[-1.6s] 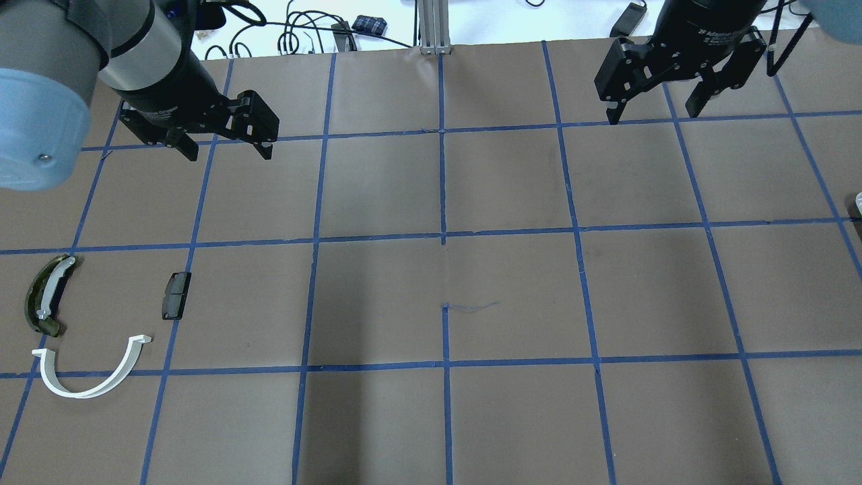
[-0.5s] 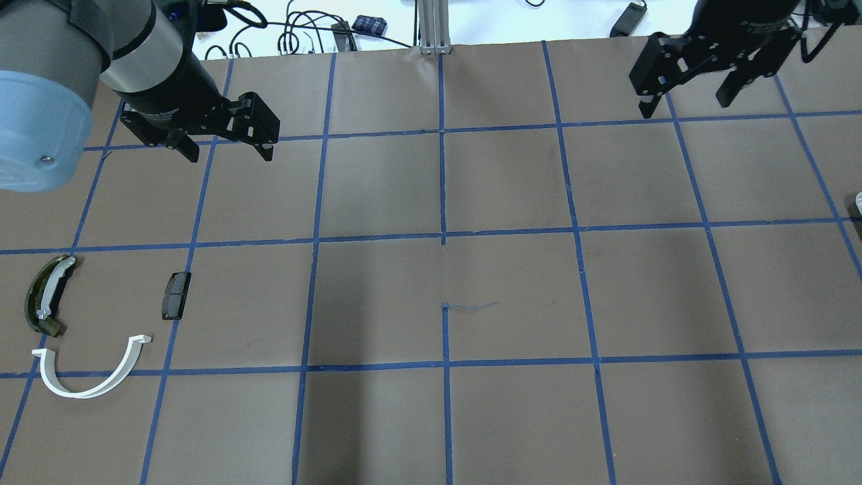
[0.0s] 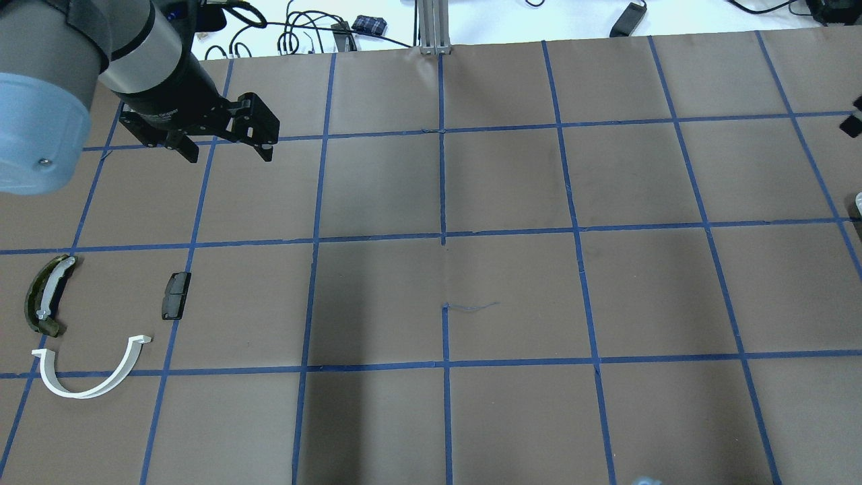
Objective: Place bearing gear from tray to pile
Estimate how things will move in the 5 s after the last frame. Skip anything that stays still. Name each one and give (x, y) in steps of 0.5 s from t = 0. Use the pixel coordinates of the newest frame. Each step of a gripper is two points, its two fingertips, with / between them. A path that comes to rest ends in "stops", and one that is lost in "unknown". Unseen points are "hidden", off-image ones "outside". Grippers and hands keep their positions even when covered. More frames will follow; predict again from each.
small black bearing gear: hidden hidden hidden hidden hidden hidden hidden hidden hidden (744, 173) (585, 186)
robot's right gripper: (854, 126)/outside outside outside outside outside outside outside outside outside (746, 169)/(750, 162) (585, 185)/(592, 180)

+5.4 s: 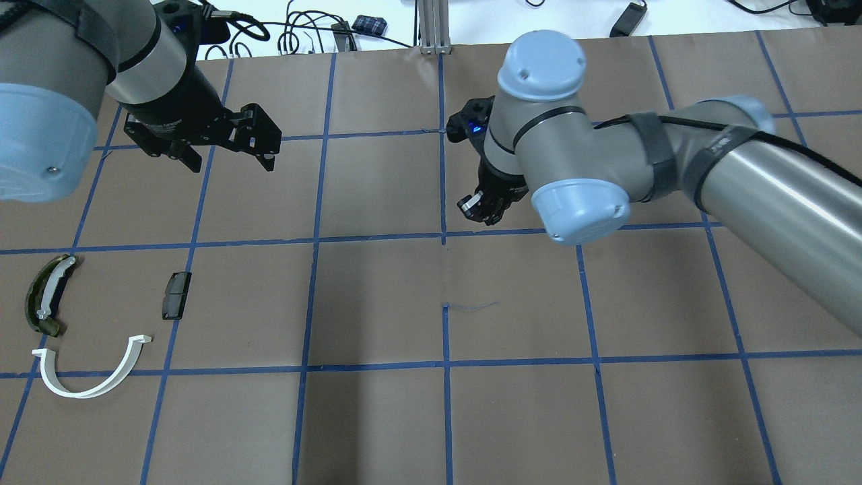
small black bearing gear: (470, 214) (428, 248) (435, 267) (435, 267) (435, 267) (435, 267) (435, 267) (435, 267) (435, 267) (435, 267) (418, 256)
robot's left gripper: (206, 174)/(272, 171) (206, 175)/(272, 172) (206, 175)/(272, 173) (202, 178)/(268, 175) (269, 203)/(329, 207) (378, 225)/(428, 229) (422, 255)/(470, 253) (417, 269)/(464, 270) (418, 273)/(462, 273) (428, 274)/(447, 273) (425, 264)/(440, 263)
robot's right gripper: (490, 222)/(497, 218) (447, 246)/(454, 241) (460, 223)/(496, 203) (571, 170)/(624, 147) (737, 146)/(802, 131) (849, 194)/outside outside outside outside outside outside

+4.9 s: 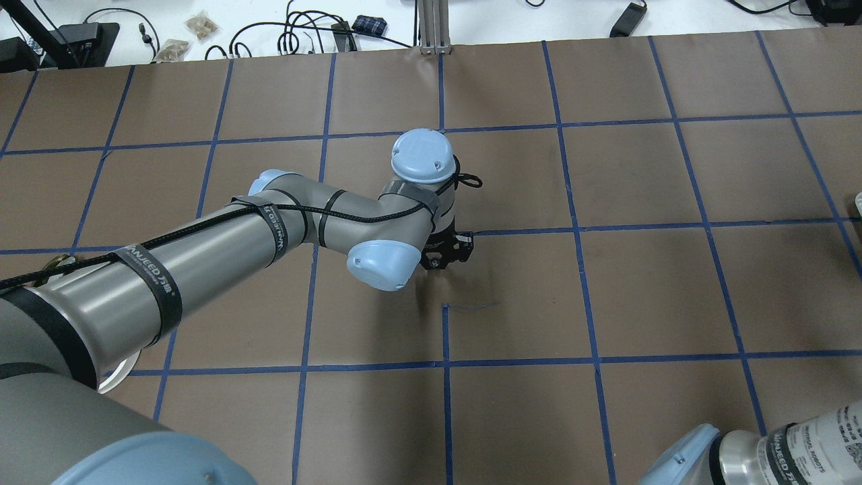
small black bearing gear: (435, 263) (368, 237) (266, 232) (167, 252) (115, 282) (120, 303) (121, 304) (121, 304) hidden hidden hidden
small black bearing gear: hidden hidden (752, 159) (603, 167) (458, 206) (443, 243) stops
robot's left gripper: (428, 269)/(444, 269) (380, 244)/(396, 244) (261, 237)/(276, 239) (166, 260)/(179, 262) (113, 292)/(126, 293) (112, 313)/(125, 313) (104, 300)/(130, 297) (154, 245)/(189, 244) (263, 215)/(306, 221) (371, 215)/(417, 215) (414, 241)/(460, 237)
robot's right gripper: outside outside (781, 161)/(788, 158) (597, 159)/(605, 158) (473, 212)/(480, 210) (442, 227)/(466, 222) (479, 162)/(534, 155) (555, 122)/(626, 116) (570, 123)/(642, 117) (563, 110)/(633, 105) (564, 105)/(634, 101)

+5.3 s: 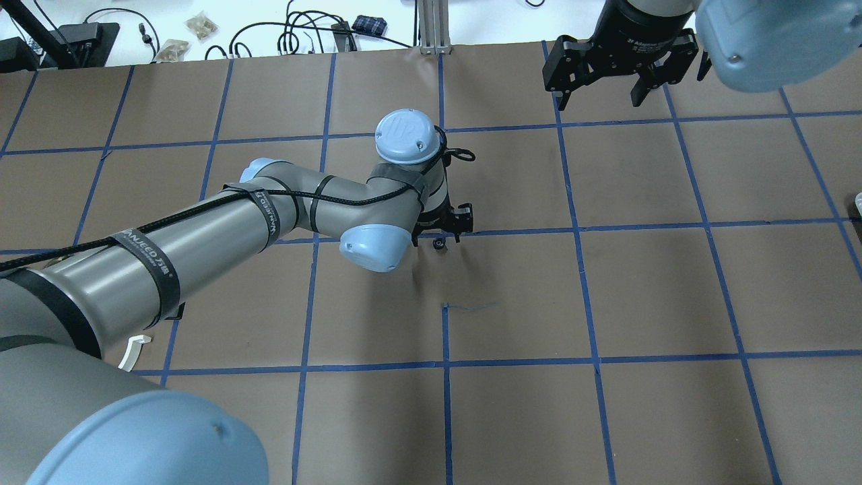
small black bearing gear: (439, 244) (438, 243) (408, 220) (283, 205) (181, 230) (144, 274) (132, 298) stops
robot's left gripper: (418, 245)/(458, 241) (430, 247)/(449, 245) (406, 224)/(418, 222) (276, 204)/(287, 206) (171, 238)/(181, 241) (126, 291)/(136, 293) (134, 310)/(144, 312) (135, 311)/(144, 312) (126, 305)/(142, 307) (110, 252)/(151, 261) (186, 186)/(236, 197)

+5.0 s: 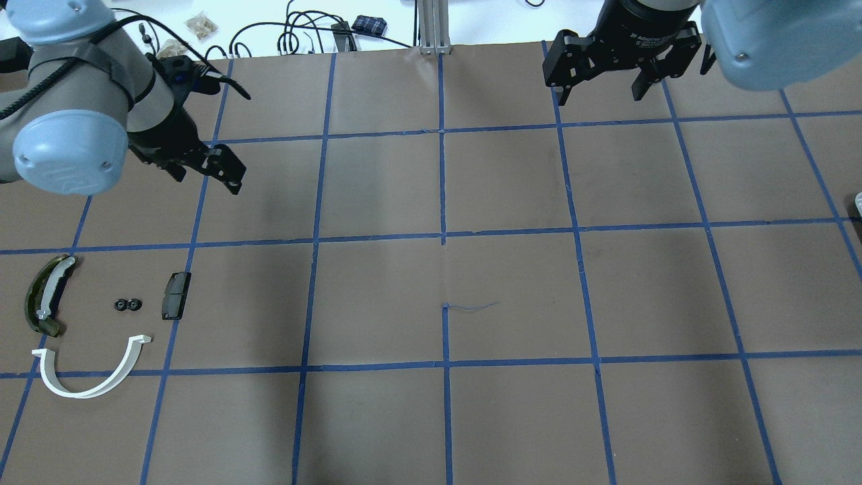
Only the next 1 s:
robot's left gripper: (187, 186)/(237, 197) (231, 166)/(291, 173) (207, 160)/(271, 162)

